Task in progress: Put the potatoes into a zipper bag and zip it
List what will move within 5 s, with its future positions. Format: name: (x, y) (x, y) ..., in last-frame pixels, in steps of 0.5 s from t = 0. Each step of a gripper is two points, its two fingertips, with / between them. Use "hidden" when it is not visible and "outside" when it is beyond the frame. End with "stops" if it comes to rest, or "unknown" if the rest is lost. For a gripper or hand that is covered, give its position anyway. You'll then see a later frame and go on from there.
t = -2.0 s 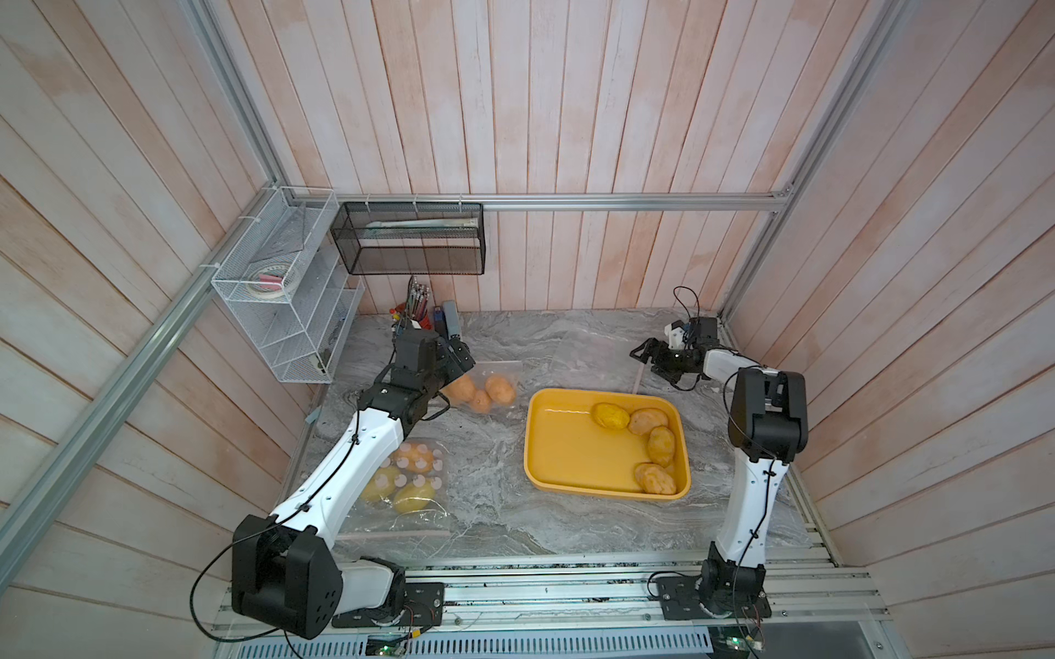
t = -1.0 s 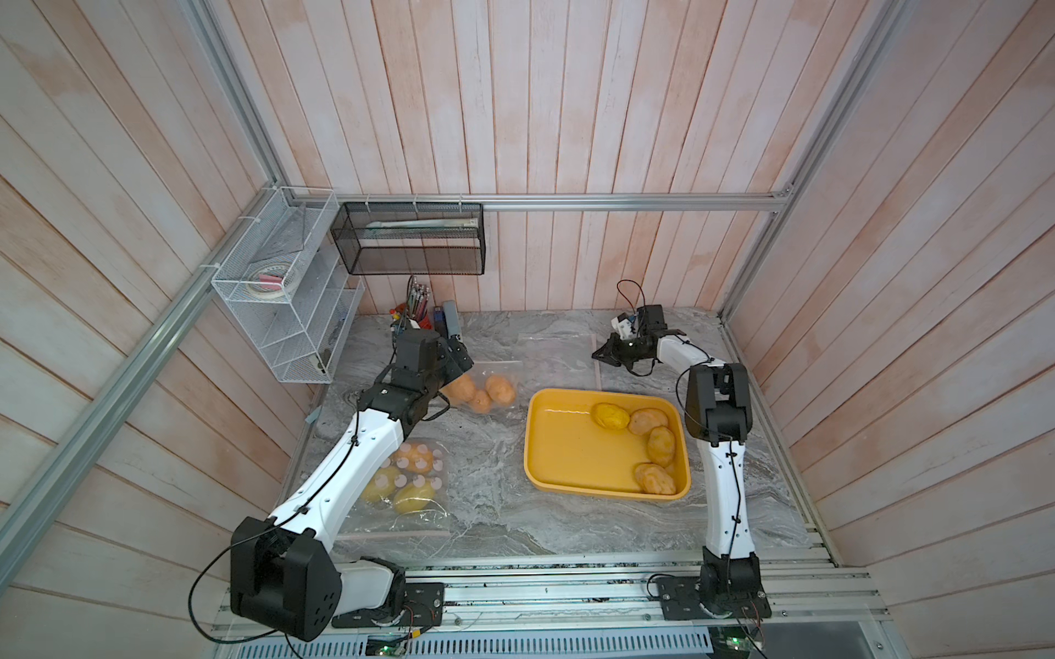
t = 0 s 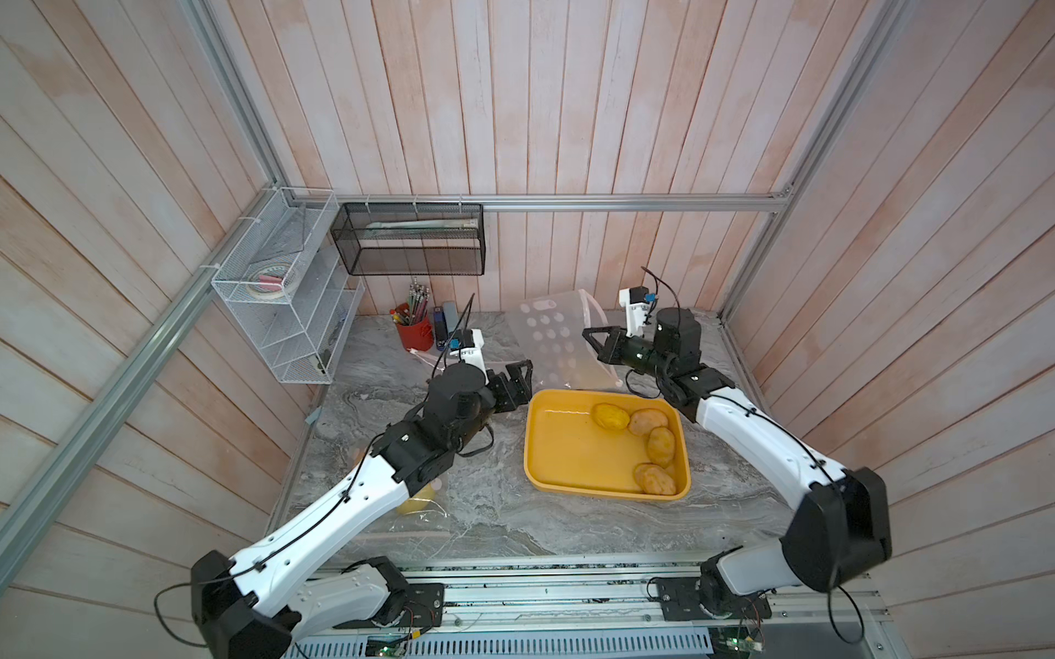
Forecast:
clear zipper bag: (560, 338) (549, 400) (526, 430) (526, 432) (498, 427) (523, 432) (527, 432) (526, 428) (531, 428) stops
bag of orange potatoes: hidden (478, 390) (465, 407) (457, 418) (465, 432) stops
robot's left gripper: (495, 371)/(531, 364) (460, 401)/(491, 392) (478, 417)/(509, 406) (496, 413)/(524, 404) (434, 395)/(463, 380) (470, 391)/(503, 381) (503, 386)/(532, 381) (504, 382)/(530, 377) (518, 387)/(532, 385) stops
robot's right gripper: (583, 332)/(584, 332) (541, 384)/(541, 384) (519, 414)/(519, 414) (519, 416)/(520, 415) (490, 409)/(490, 409) (517, 416)/(518, 416) (522, 410)/(522, 410) (522, 407)/(523, 407) (522, 408)/(523, 408) (523, 410)/(526, 409) (537, 403)/(547, 399)

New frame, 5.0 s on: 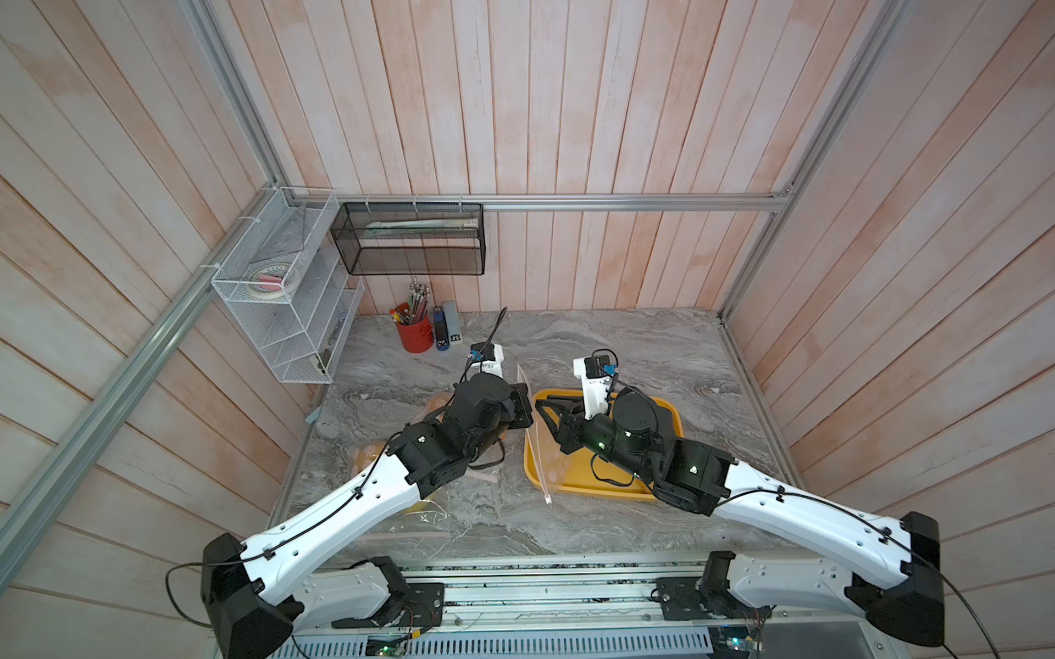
clear zipper bag: (537, 432) (537, 432) (541, 425) (545, 417) (524, 395) (513, 397) (526, 399) (521, 412) (522, 400) (525, 373) (524, 377)
robot's left gripper: (526, 388)/(526, 388) (525, 389)/(526, 389) (524, 397)/(538, 396) (534, 409)/(541, 408) (512, 383)/(513, 382) (472, 377)/(473, 377) (496, 382)/(496, 382) (501, 390)/(502, 390) (509, 380)/(510, 379) (519, 352)/(520, 352) (516, 354)/(516, 354)
robot's right gripper: (537, 403)/(547, 399) (532, 410)/(538, 408) (538, 403)/(539, 403) (544, 396)/(545, 396) (545, 384)/(546, 384) (542, 363)/(543, 363) (554, 372)/(562, 372) (580, 390)/(612, 389) (601, 422)/(639, 425) (597, 419)/(633, 420) (586, 413)/(614, 411)

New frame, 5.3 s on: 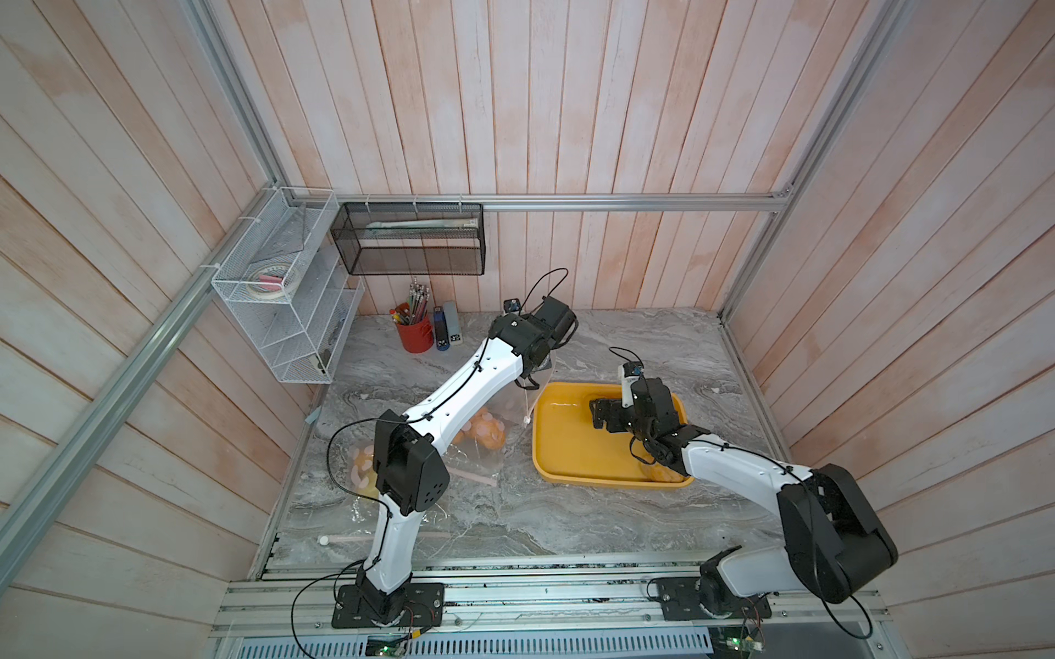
bright yellow potato: (603, 409) (595, 407) (591, 407) (590, 407) (581, 392) (561, 380) (558, 366) (550, 364) (541, 374) (528, 385) (518, 396)
robot's right gripper: (591, 403)/(626, 401) (580, 412)/(610, 406) (575, 411)/(605, 405) (575, 409)/(587, 406) (575, 393)/(589, 392) (552, 379)/(564, 380) (544, 358)/(556, 363) (543, 363)/(557, 366) (533, 375)/(554, 377) (542, 371)/(566, 371) (626, 374)/(663, 385)

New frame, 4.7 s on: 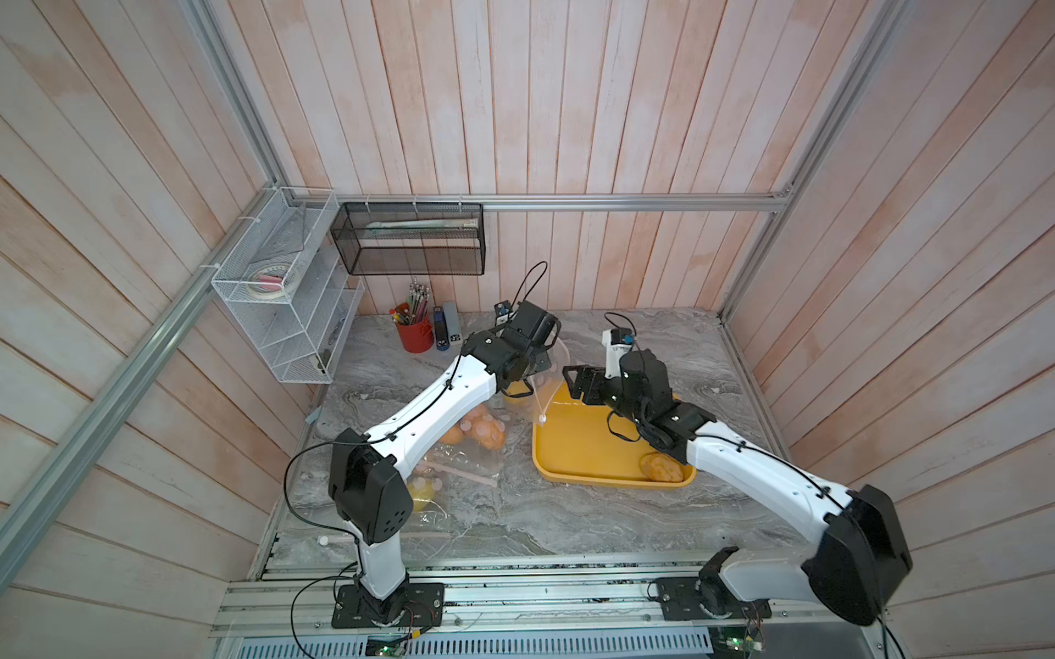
bright yellow potato: (519, 390) (518, 400) (519, 402) (513, 410) (516, 413) (519, 417) stops
golden potato: hidden hidden hidden (661, 438) (655, 426) (648, 413) (612, 396) (574, 379) (540, 366) (535, 377) (530, 388)
robot's left gripper: (527, 358)/(527, 358) (507, 373)/(508, 373) (508, 372)/(509, 372) (494, 371)/(494, 370) (506, 376)/(507, 376) (510, 374)/(510, 374) (513, 372)/(514, 372) stops
robot's right gripper: (565, 369)/(593, 371) (628, 412)/(666, 424) (647, 423)/(685, 437) (651, 432)/(684, 444) (656, 434)/(676, 442) (640, 415)/(657, 421) (572, 392)/(583, 389) (540, 378)/(553, 377) (538, 373)/(553, 374) (530, 380)/(548, 380) (530, 378)/(556, 378)

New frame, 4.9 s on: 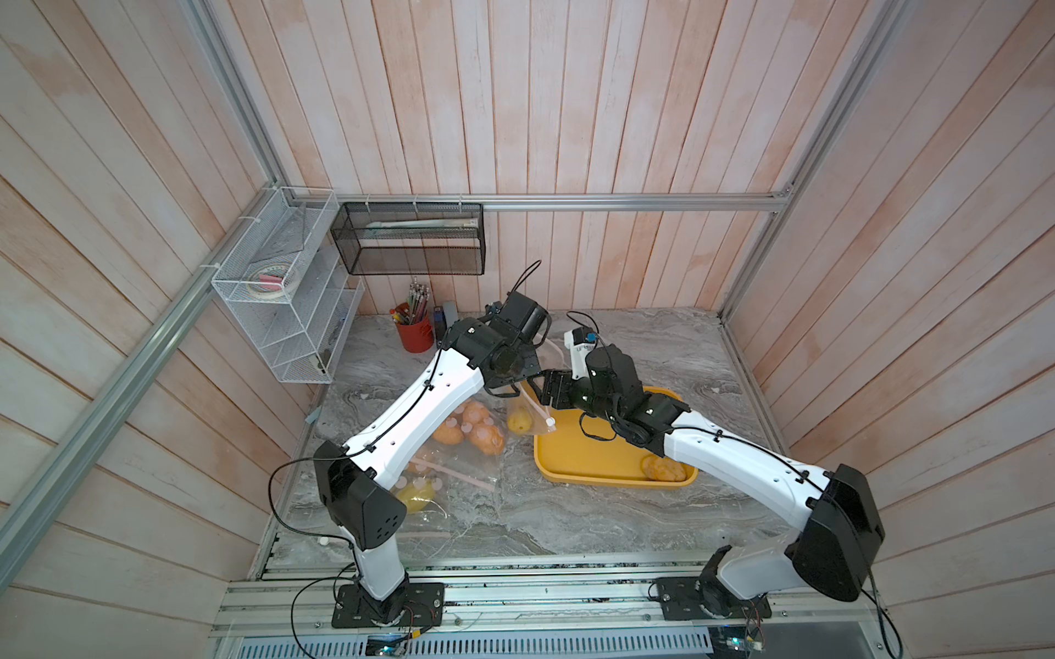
tan potato: hidden (653, 414) hidden hidden hidden (664, 403) (654, 386) (609, 382) (565, 378) (556, 378) (558, 384)
robot's right gripper: (528, 378)/(554, 378) (593, 369)/(621, 372) (644, 407)/(675, 423) (640, 408)/(669, 427) (644, 400)/(671, 420) (651, 401)/(672, 415) (640, 380)/(660, 390) (561, 398)/(579, 390) (544, 391)/(566, 383) (539, 390)/(563, 382) (545, 395)/(570, 388)

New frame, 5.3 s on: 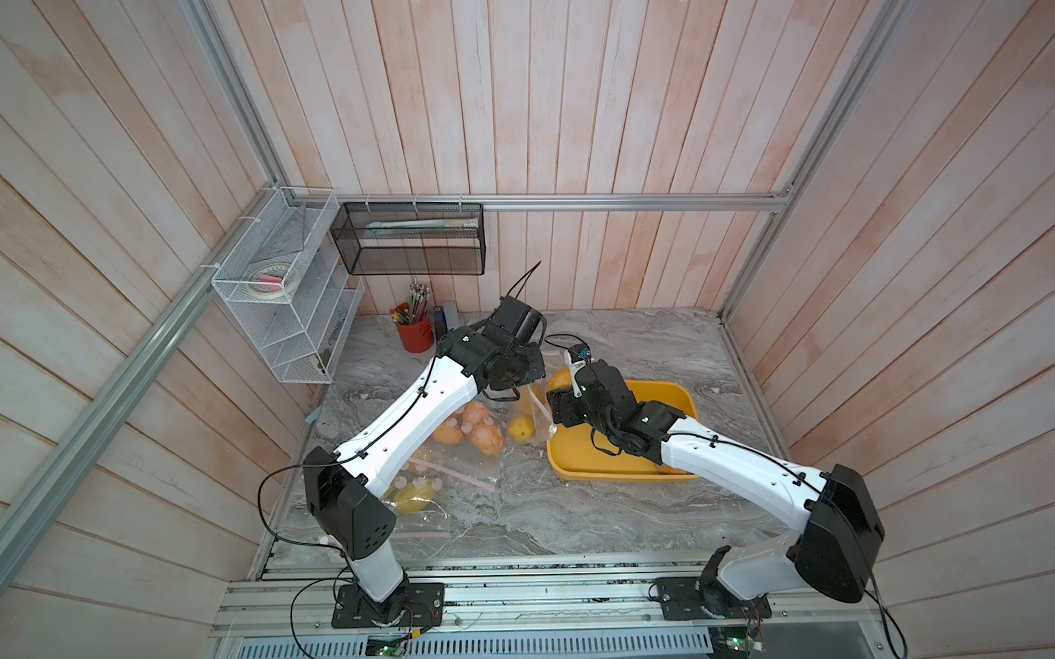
tan potato: (559, 387) (546, 400) (542, 405) stops
brownish potato: hidden hidden hidden hidden hidden (673, 465) (665, 468) (658, 470) (652, 458) (641, 437) (612, 399)
robot's right gripper: (548, 395)/(578, 387) (554, 386)/(593, 377) (615, 412)/(655, 419) (599, 456)/(638, 462) (591, 450)/(630, 455) (649, 439)/(692, 453) (651, 456)/(692, 471) (646, 458)/(675, 468) (637, 440)/(664, 451) (626, 412)/(650, 423) (579, 359)/(601, 363)

